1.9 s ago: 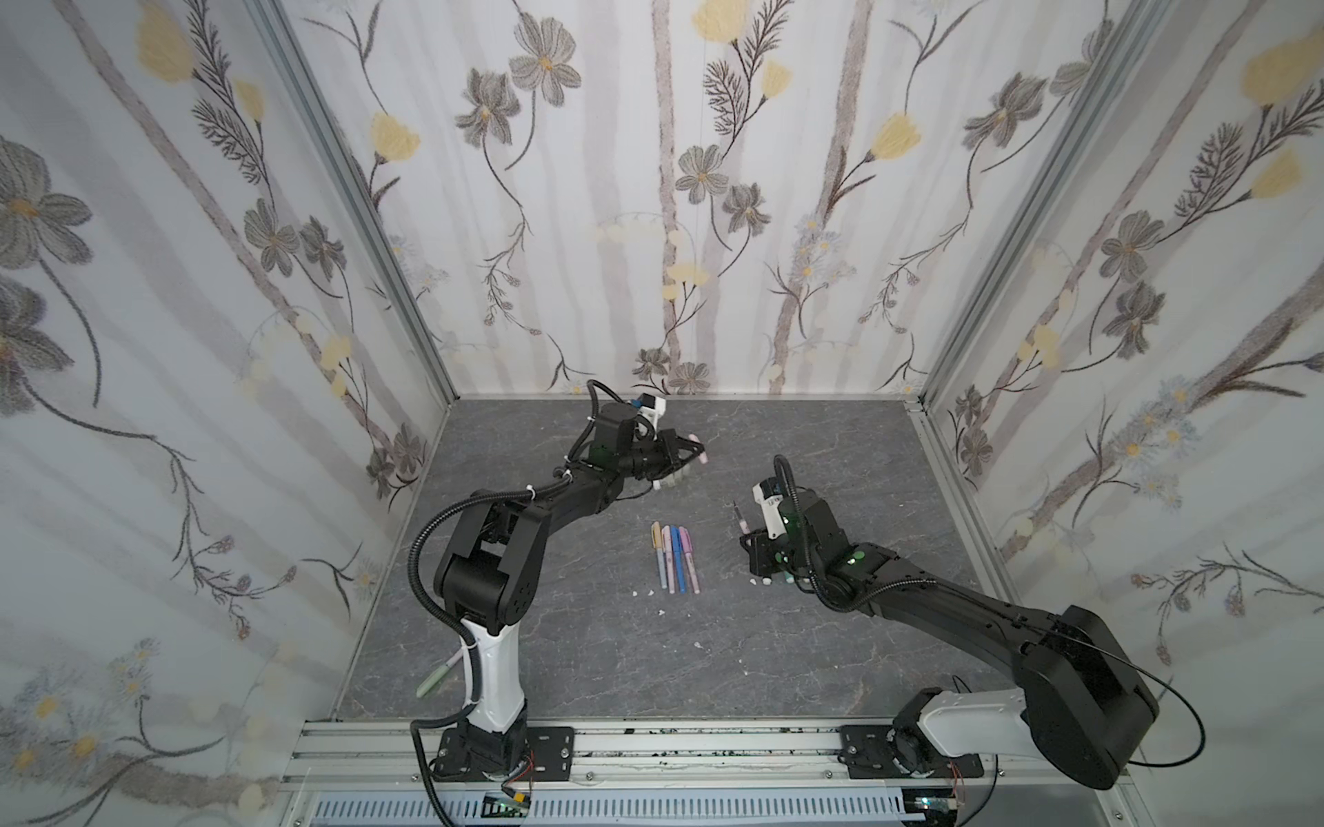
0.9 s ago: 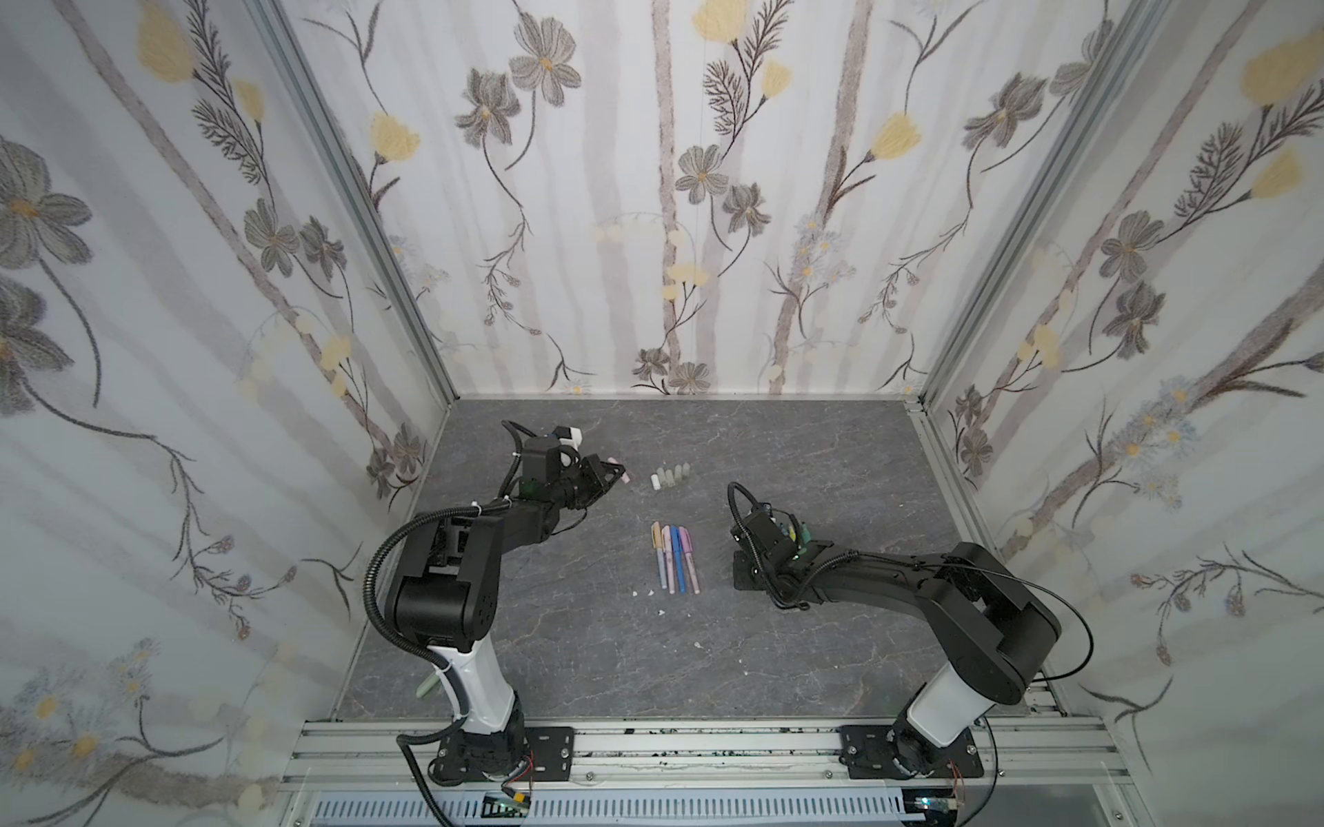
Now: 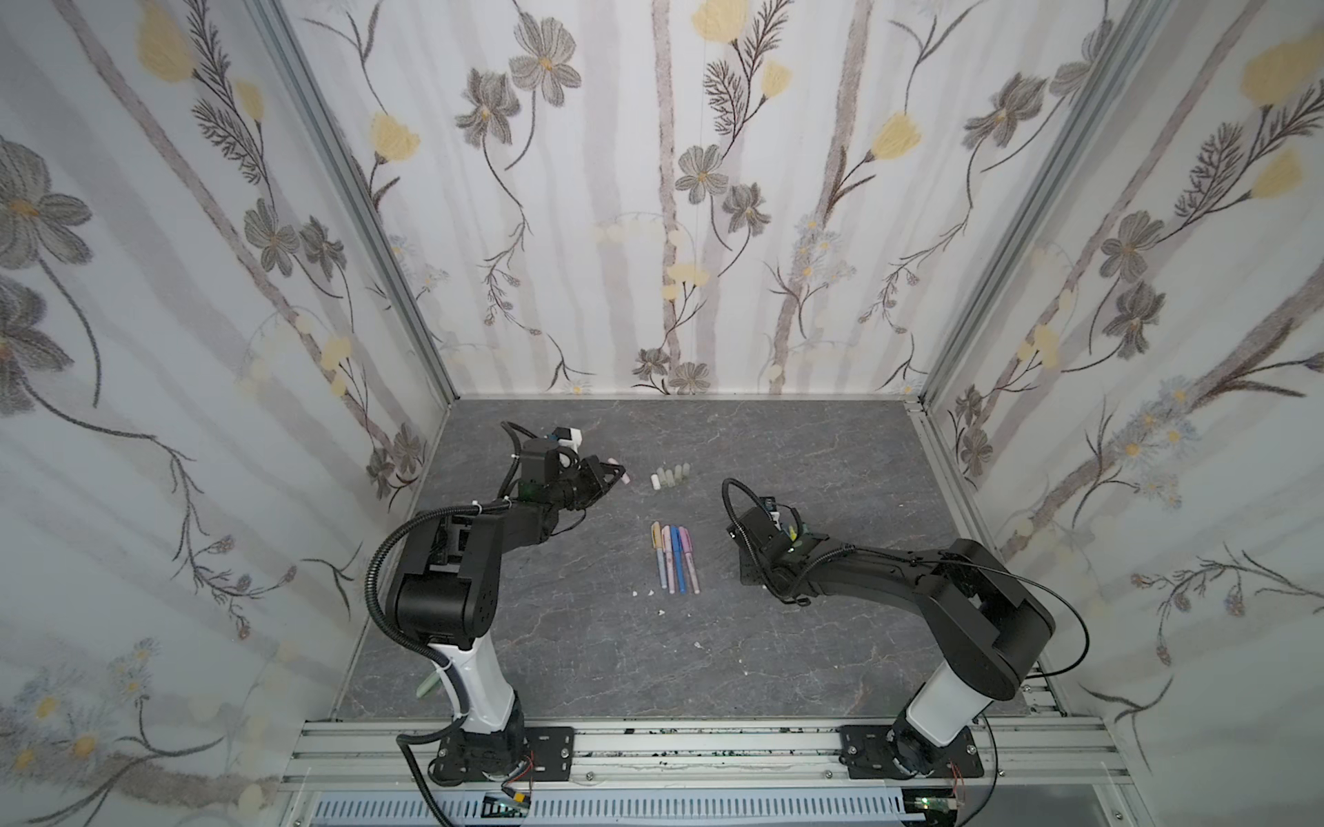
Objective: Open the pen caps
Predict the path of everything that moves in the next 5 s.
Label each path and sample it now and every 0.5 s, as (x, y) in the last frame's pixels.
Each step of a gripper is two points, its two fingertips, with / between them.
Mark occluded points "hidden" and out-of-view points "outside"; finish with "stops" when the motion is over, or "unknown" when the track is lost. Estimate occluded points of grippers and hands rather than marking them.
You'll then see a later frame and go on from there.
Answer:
pink pen body: (689, 560) (689, 560) (689, 560) (689, 560) (689, 560) (689, 560) hidden hidden hidden hidden (729, 523)
bright pink pen cap: (685, 538) (685, 538) (685, 538) (685, 538) (685, 538) (685, 538) hidden hidden hidden hidden (722, 499)
left gripper: (625, 467)/(625, 473) (635, 478)/(633, 484) (643, 478)/(641, 484) (644, 478)/(641, 484) (647, 478)/(641, 484) (641, 466)/(635, 474) (631, 463)/(626, 470) (628, 465)/(623, 473) (642, 469)/(637, 477) (665, 476)/(660, 484) (697, 485)/(692, 494)
right gripper: (753, 562)/(763, 560) (753, 552)/(763, 550) (755, 552)/(765, 550) (754, 552)/(765, 550) (750, 554)/(761, 552) (717, 560)/(727, 558) (689, 567)/(699, 565) (686, 569)/(694, 566) (698, 560)/(704, 558) (717, 546)/(723, 544) (729, 534)/(735, 532)

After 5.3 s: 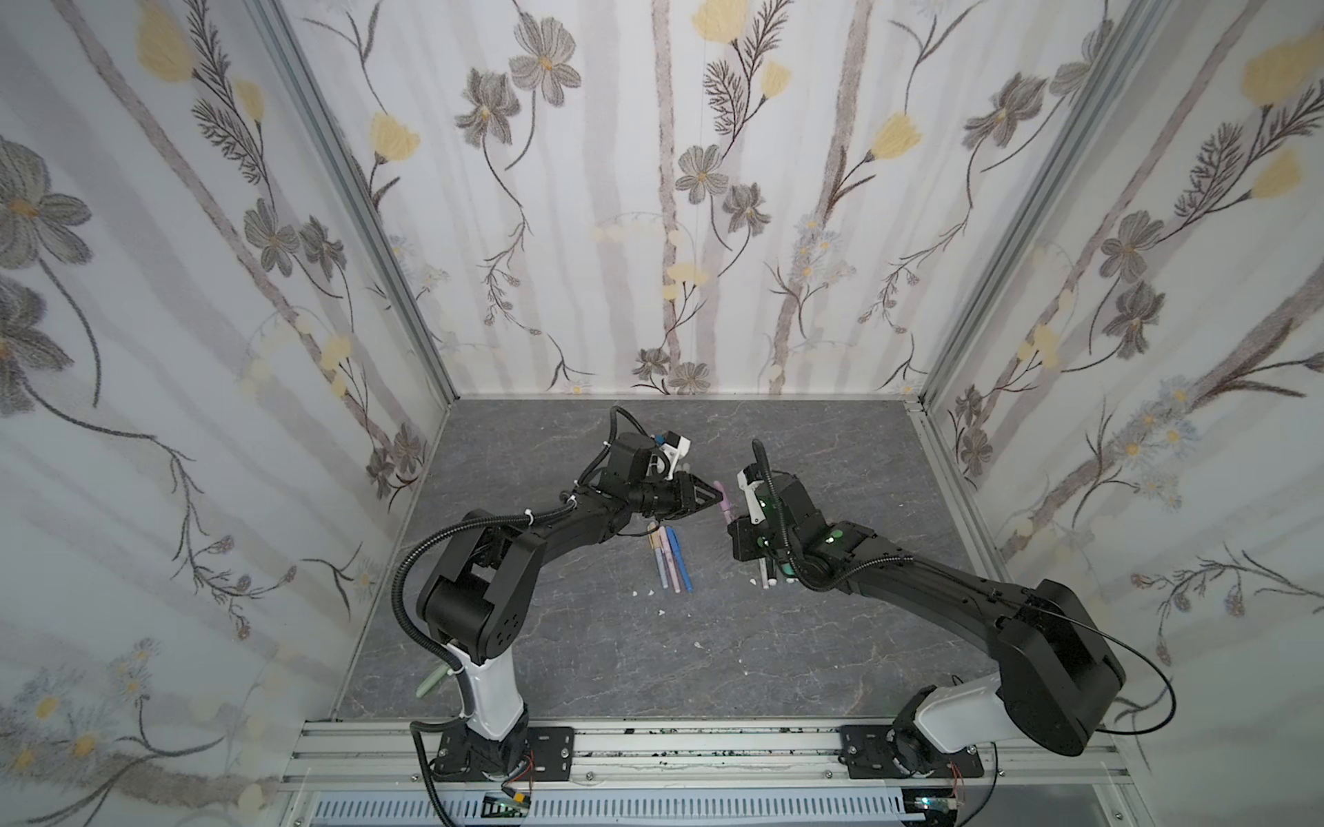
pink pen body: (730, 519) (730, 519) (730, 517) (730, 515) (729, 513) (727, 518) (726, 547) hidden hidden hidden hidden
bright pink pen cap: (722, 494) (724, 494) (724, 492) (724, 490) (722, 487) (719, 483) (681, 455) (658, 456) (640, 464) (630, 471) (631, 475)
left gripper: (724, 494)/(718, 502) (730, 494)/(726, 502) (732, 496)/(726, 502) (732, 494)/(728, 501) (729, 491)/(727, 497) (725, 485)/(723, 491) (688, 457)/(686, 464) (664, 456)/(662, 462) (646, 463)/(644, 469) (635, 469)/(633, 475) (635, 474)/(633, 479)
right gripper: (730, 529)/(737, 527) (730, 527)/(737, 525) (728, 527)/(734, 525) (728, 525)/(734, 523) (727, 523)/(733, 521) (724, 528)/(731, 526) (724, 552)/(730, 550) (732, 560)/(739, 558) (743, 563)/(749, 561) stops

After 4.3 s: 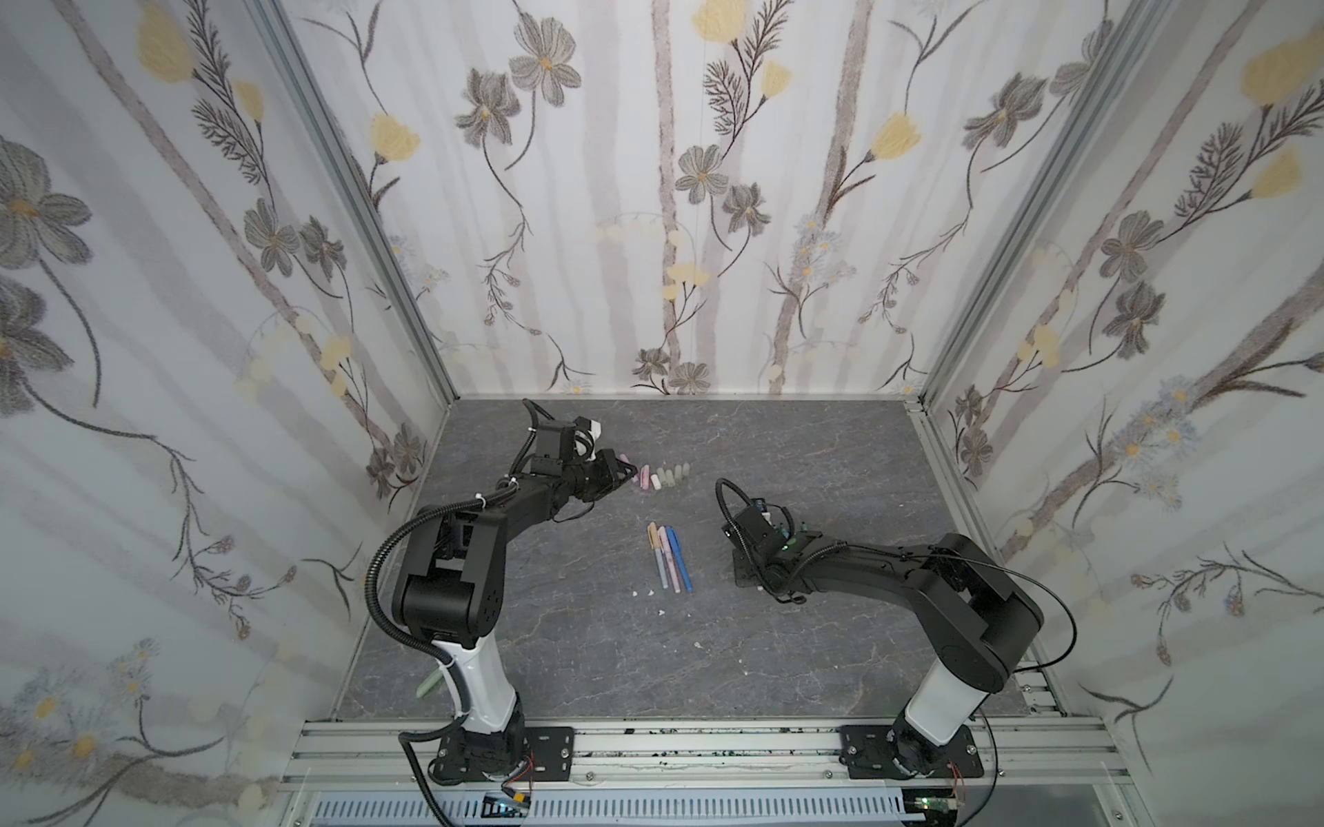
right gripper: (749, 564)/(755, 562) (746, 560)/(754, 558) (744, 555)/(753, 553) (741, 552)/(751, 550) (737, 552)/(747, 550) (726, 558)/(737, 556) (694, 562)/(705, 560) (680, 565)/(690, 563) stops

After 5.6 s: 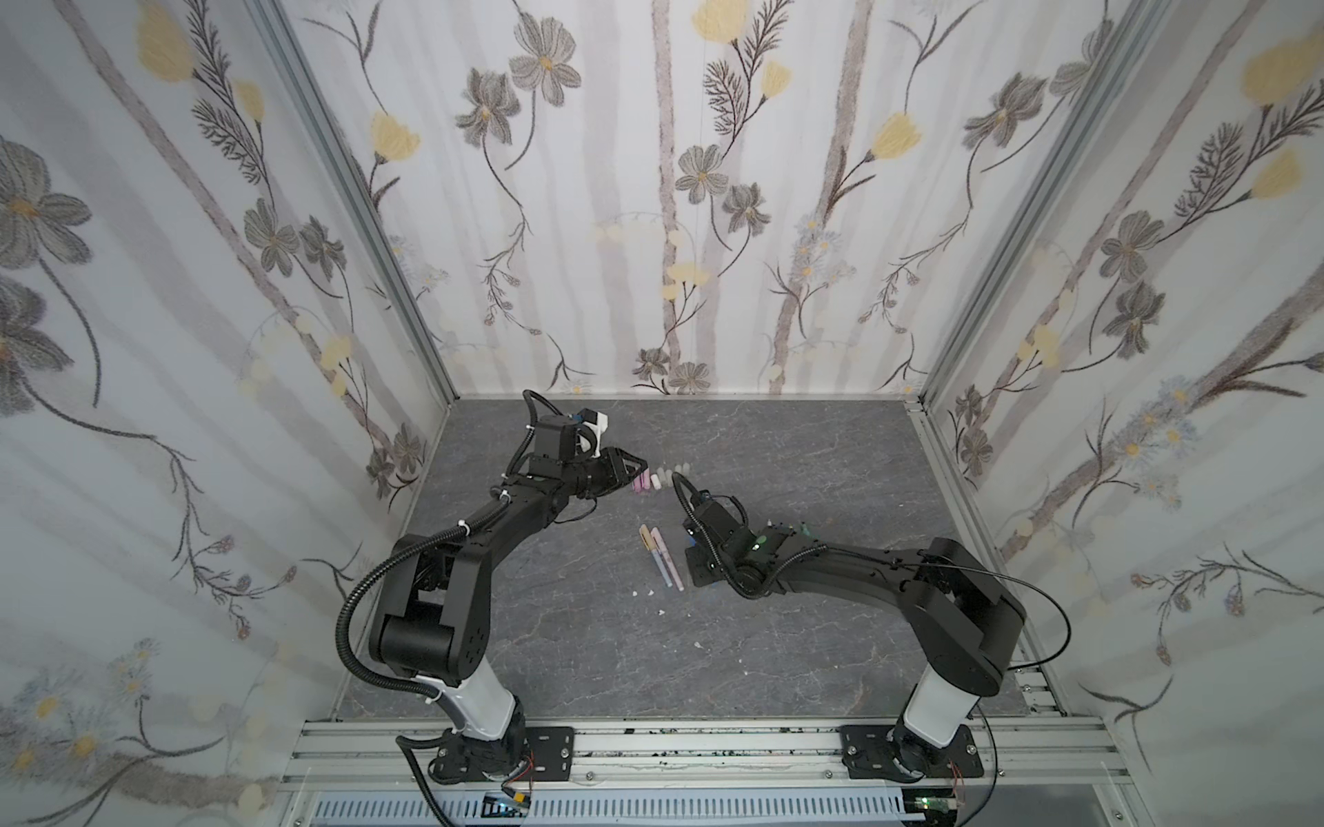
blue pen body: (697, 550) (720, 532) (734, 521) (735, 520) (736, 518) (735, 517) (734, 520) (734, 534) (734, 548) (734, 556) hidden
blue pen cap: (689, 529) (711, 510) (725, 498) (727, 497) (728, 496) (728, 494) (722, 492) (691, 483) (660, 473) (635, 471) (624, 476)
left gripper: (648, 463)/(641, 471) (690, 480)/(685, 488) (724, 493)/(720, 501) (735, 496)/(731, 504) (739, 496)/(735, 503) (739, 494)/(736, 501) (732, 492)/(730, 498) (700, 482)/(697, 488) (667, 471)/(665, 478) (641, 468)/(639, 474) (630, 472)/(628, 478)
right gripper: (695, 560)/(701, 558) (720, 542)/(726, 540) (734, 531)/(741, 529) (734, 530)/(741, 528) (734, 529)/(740, 527) (733, 528)/(739, 525) (732, 530)/(739, 528) (732, 542)/(739, 540) (732, 555)/(739, 553) (734, 563)/(740, 561) (737, 565)/(743, 563)

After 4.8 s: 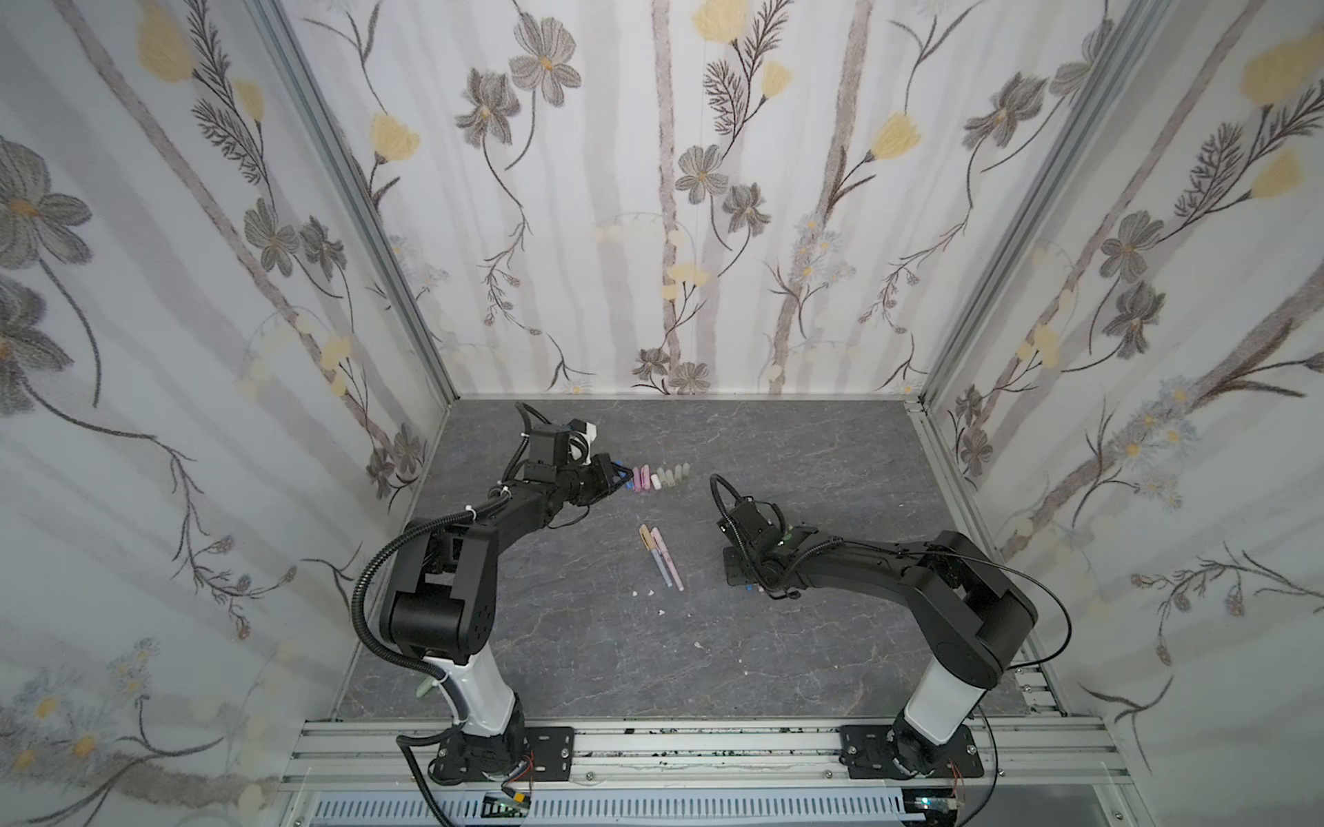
left gripper: (631, 471)/(629, 478) (629, 473)/(627, 480) (629, 478)/(627, 484) (629, 478)/(627, 485) (629, 480)/(627, 486) (631, 480)/(627, 486) (633, 480)/(627, 486) (626, 470)/(620, 477) (620, 462)/(616, 470) (619, 454)/(613, 464) (621, 446)/(610, 462)
right gripper: (737, 564)/(743, 562) (739, 566)/(745, 564) (737, 566)/(747, 564) (734, 555)/(744, 553) (737, 554)/(747, 552) (737, 554)/(747, 552) (726, 554)/(737, 552) (692, 559)/(702, 557) (672, 562)/(683, 560) stops

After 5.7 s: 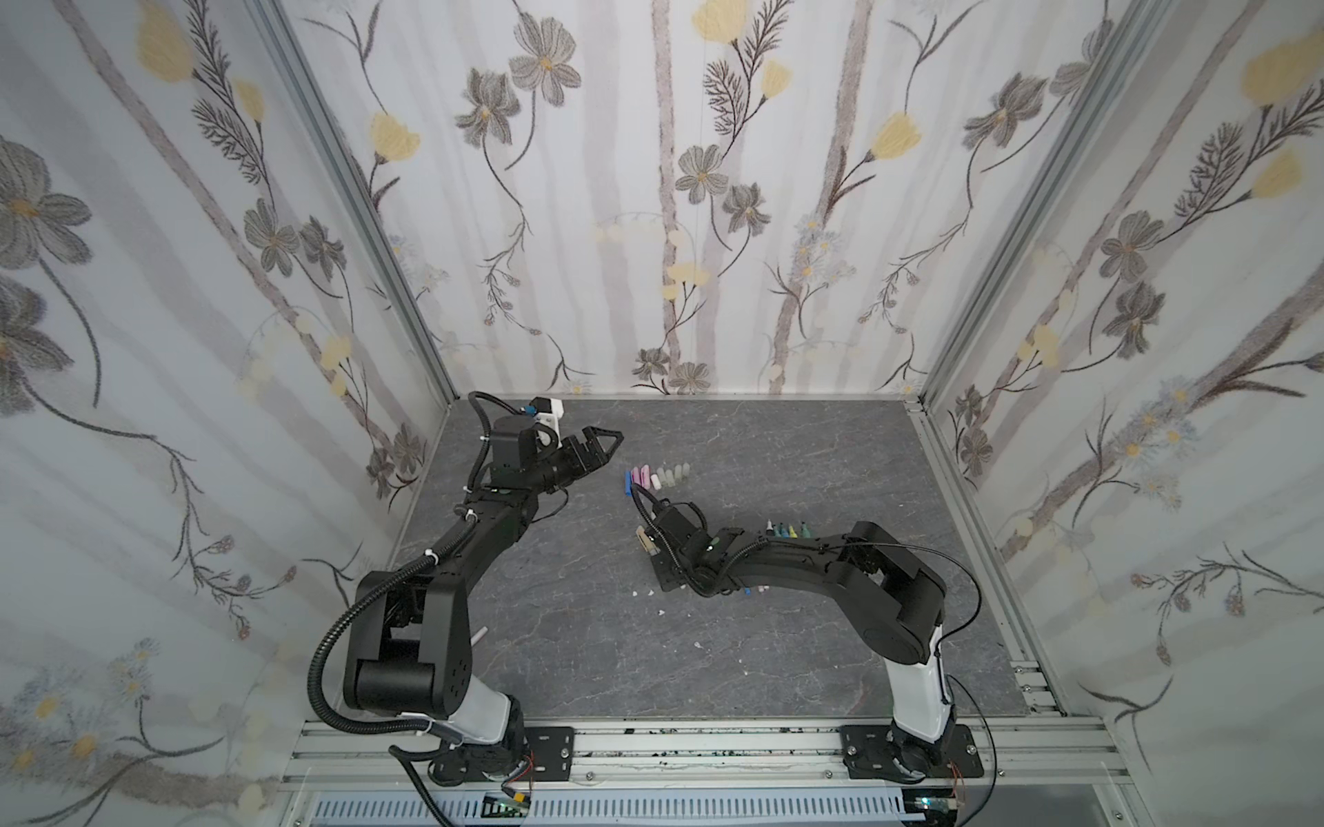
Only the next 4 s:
light pink capped pen: (666, 558) (685, 554) (705, 538) (741, 511) stops
left gripper: (623, 434)/(606, 459) (612, 430)/(600, 455) (631, 432)/(612, 459) (697, 467)/(681, 482) (720, 478)/(709, 489) (735, 484)/(728, 493) stops
right gripper: (666, 569)/(672, 566) (685, 564)/(691, 562) (705, 550)/(712, 548) (741, 523)/(747, 521) (737, 522)/(743, 520) stops

